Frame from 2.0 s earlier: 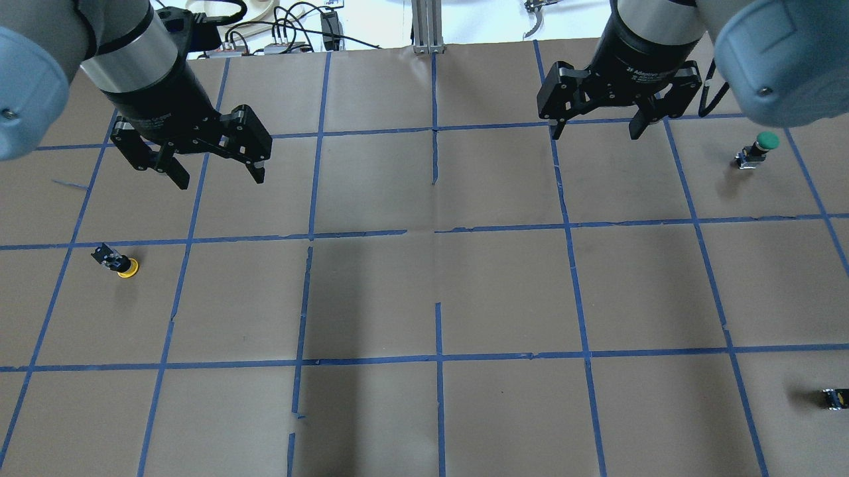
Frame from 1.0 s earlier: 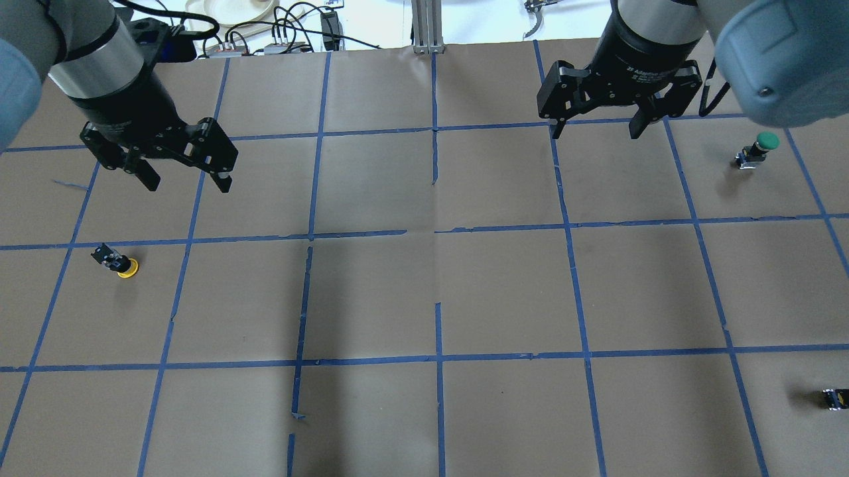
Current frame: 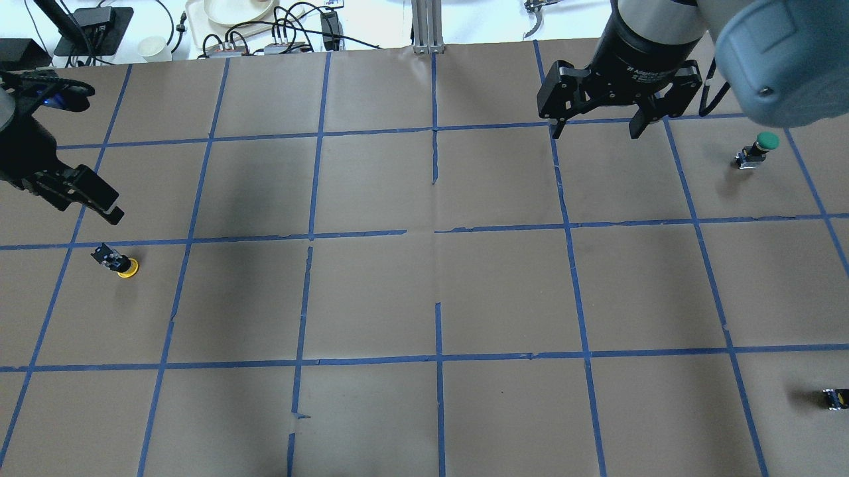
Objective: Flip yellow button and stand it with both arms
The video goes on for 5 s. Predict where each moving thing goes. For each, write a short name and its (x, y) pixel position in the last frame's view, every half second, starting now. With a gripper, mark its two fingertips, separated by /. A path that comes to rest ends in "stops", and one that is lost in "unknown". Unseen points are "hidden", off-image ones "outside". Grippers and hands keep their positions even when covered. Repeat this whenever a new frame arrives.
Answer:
yellow push button: (117, 261) (117, 261) (117, 261) (117, 261) (117, 261) (117, 261) (117, 261) (117, 261) (124, 257) (130, 253) (171, 254)
robot's left gripper: (69, 206)/(118, 218) (54, 224)/(96, 242) (58, 236)/(96, 258) (61, 240)/(99, 263) (69, 241)/(105, 265) (73, 234)/(104, 262) (88, 242)/(118, 268) (96, 244)/(122, 268) (105, 252)/(117, 263) (111, 241)/(124, 251) (151, 248)/(162, 252)
robot's right gripper: (558, 132)/(630, 133) (558, 132)/(630, 133) (558, 132)/(631, 133) (558, 132)/(631, 133) (558, 132)/(631, 133) (558, 132)/(631, 133) (558, 133)/(631, 133) (558, 133)/(631, 133) (558, 133)/(631, 133) (564, 121)/(638, 121) (570, 109)/(647, 109)

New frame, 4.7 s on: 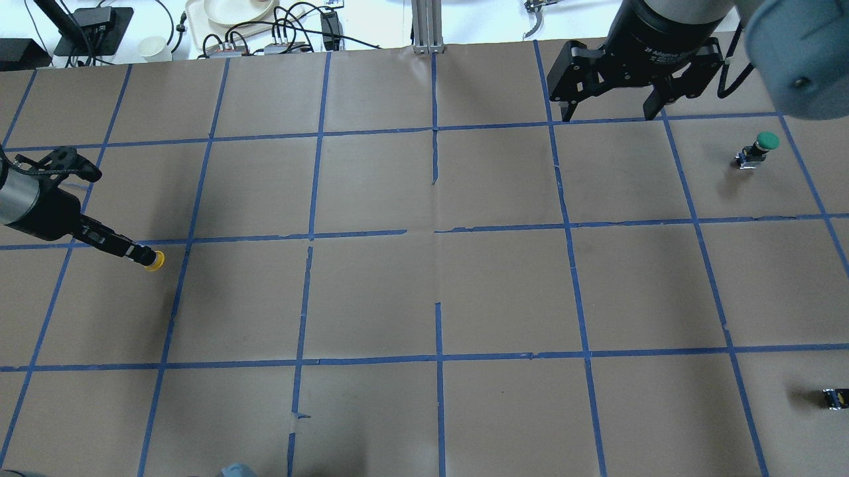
yellow push button: (142, 254) (200, 254) (285, 237) (340, 216) (394, 194) (443, 174) (456, 168) (469, 162) stops
robot's left gripper: (127, 245)/(139, 253) (183, 252)/(192, 251) (278, 236)/(282, 228) (362, 210)/(364, 197) (418, 197)/(416, 180) (440, 181)/(437, 162) (442, 170)/(438, 150) (461, 169)/(457, 148) (467, 171)/(463, 151) (467, 176)/(463, 155) (457, 185)/(447, 139)
robot's right gripper: (568, 115)/(644, 114) (569, 98)/(647, 100) (561, 76)/(628, 105) (555, 60)/(599, 130) (526, 114)/(558, 199) (536, 152)/(563, 233) (540, 116)/(563, 192) (502, 110)/(527, 184) (494, 112)/(517, 178) (491, 128)/(505, 165) (492, 127)/(504, 161)

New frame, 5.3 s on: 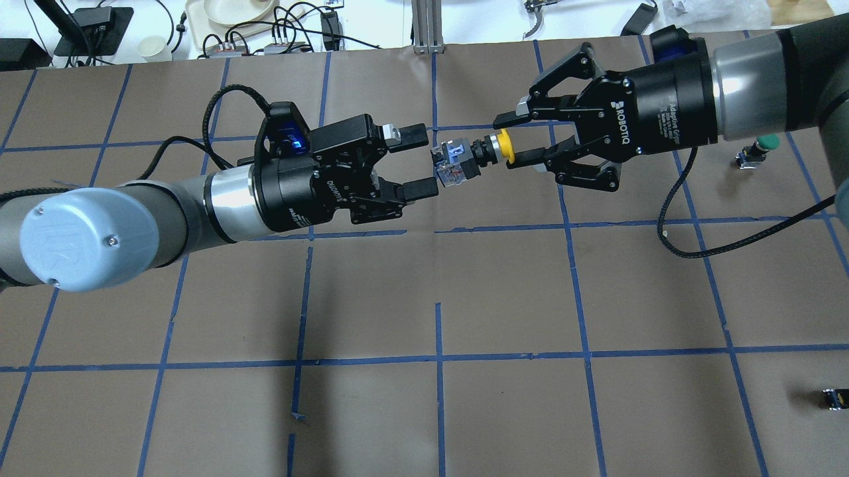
yellow push button: (472, 156) (505, 168) (557, 242) (615, 306) (652, 307) (687, 295) (743, 283) (779, 266) (813, 264) (812, 263) (803, 275)
robot's left gripper: (438, 183)/(429, 136) (371, 205)/(373, 162) (296, 233)/(323, 207) (222, 223)/(271, 212) (213, 199)/(272, 195) (229, 188)/(289, 181) (249, 187)/(308, 175) (253, 180)/(312, 167) (248, 172)/(308, 160) (245, 172)/(305, 162) (238, 165)/(300, 155)
robot's right gripper: (495, 125)/(507, 158) (522, 130)/(537, 156) (549, 214)/(572, 220) (609, 291)/(627, 276) (649, 305)/(654, 280) (684, 299)/(680, 271) (748, 289)/(736, 263) (794, 274)/(774, 251) (836, 273)/(813, 253) (837, 270)/(815, 253) (829, 278)/(808, 261)

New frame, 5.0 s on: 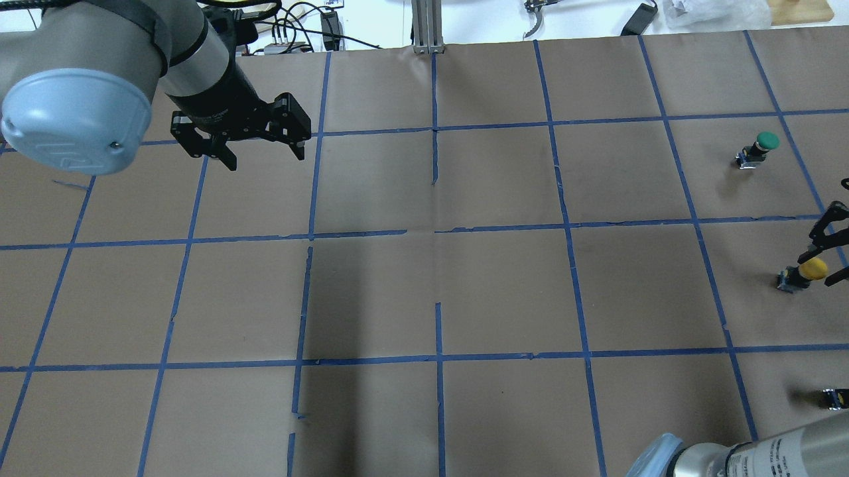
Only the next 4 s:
robot's left gripper: (237, 164)/(299, 155) (226, 161)/(289, 152) (226, 160)/(289, 152) (226, 159)/(289, 151) (225, 160)/(289, 151) (223, 160)/(287, 151) stops
robot's right gripper: (829, 279)/(807, 261) (846, 283)/(803, 245) outside/(806, 215) (789, 227)/(760, 173) (680, 183)/(679, 128) (596, 128)/(633, 85) (588, 113)/(654, 93) (600, 120)/(680, 120) (594, 121)/(675, 122)

